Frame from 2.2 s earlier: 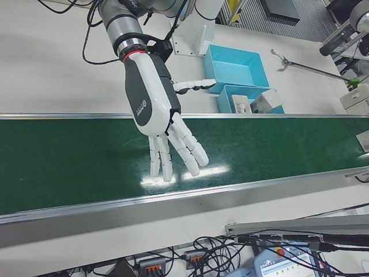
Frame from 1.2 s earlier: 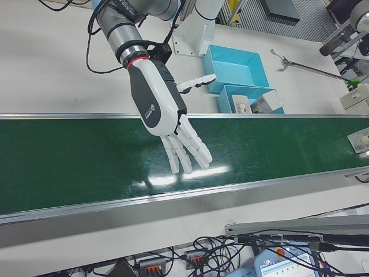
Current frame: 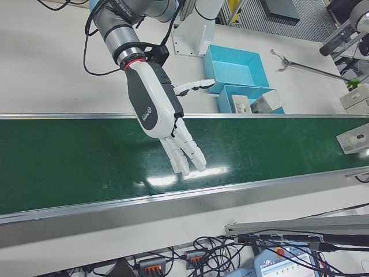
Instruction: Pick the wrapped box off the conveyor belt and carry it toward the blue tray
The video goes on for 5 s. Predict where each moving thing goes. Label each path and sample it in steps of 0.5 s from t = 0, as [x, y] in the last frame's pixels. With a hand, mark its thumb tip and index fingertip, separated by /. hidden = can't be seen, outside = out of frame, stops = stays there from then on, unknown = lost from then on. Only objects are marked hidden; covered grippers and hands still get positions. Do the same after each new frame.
white wrapped box: [367, 136] [362, 136] [357, 136] [353, 137] [348, 137] [343, 138] [337, 138] [332, 138] [326, 138] [320, 138] [315, 138]

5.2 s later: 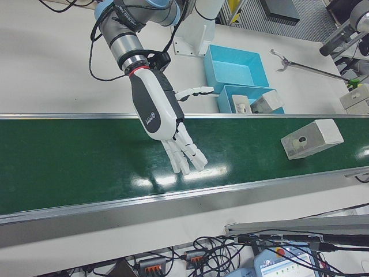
white wrapped box: [312, 138] [305, 139] [298, 139] [291, 140] [285, 140] [278, 140] [270, 141] [263, 141] [255, 142] [247, 142] [238, 142]
five-fingered robot hand: [213, 89]/[206, 163] [214, 91]/[206, 165] [215, 93]/[207, 166] [215, 96]/[207, 167] [215, 99]/[207, 169] [215, 102]/[207, 170] [215, 105]/[207, 172] [214, 106]/[206, 173] [212, 109]/[205, 173] [211, 111]/[205, 174] [210, 113]/[204, 175]

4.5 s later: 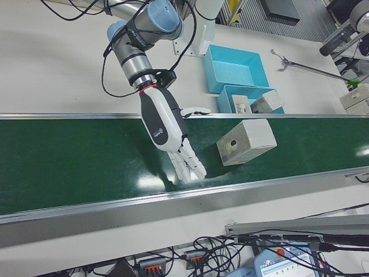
white wrapped box: [246, 142] [237, 142] [228, 143] [220, 143] [214, 142] [209, 142] [209, 140] stops
five-fingered robot hand: [210, 111]/[205, 174] [210, 113]/[204, 175] [209, 115]/[203, 176] [208, 117]/[203, 177] stops

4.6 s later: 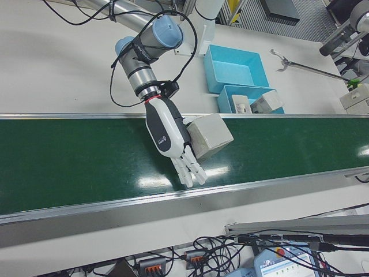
white wrapped box: [209, 138] [209, 137] [210, 137] [211, 136] [213, 136] [215, 135] [217, 131] [218, 127] [224, 119] [239, 105] [253, 90]
five-fingered robot hand: [208, 119]/[206, 178] [208, 118]/[207, 178] [209, 118]/[208, 177] [210, 117]/[209, 177] [211, 116]/[211, 176] [212, 115]/[213, 175] [213, 112]/[216, 170] [215, 109]/[219, 166] [220, 101]/[227, 156] [234, 82]/[245, 135] [248, 63]/[264, 114]

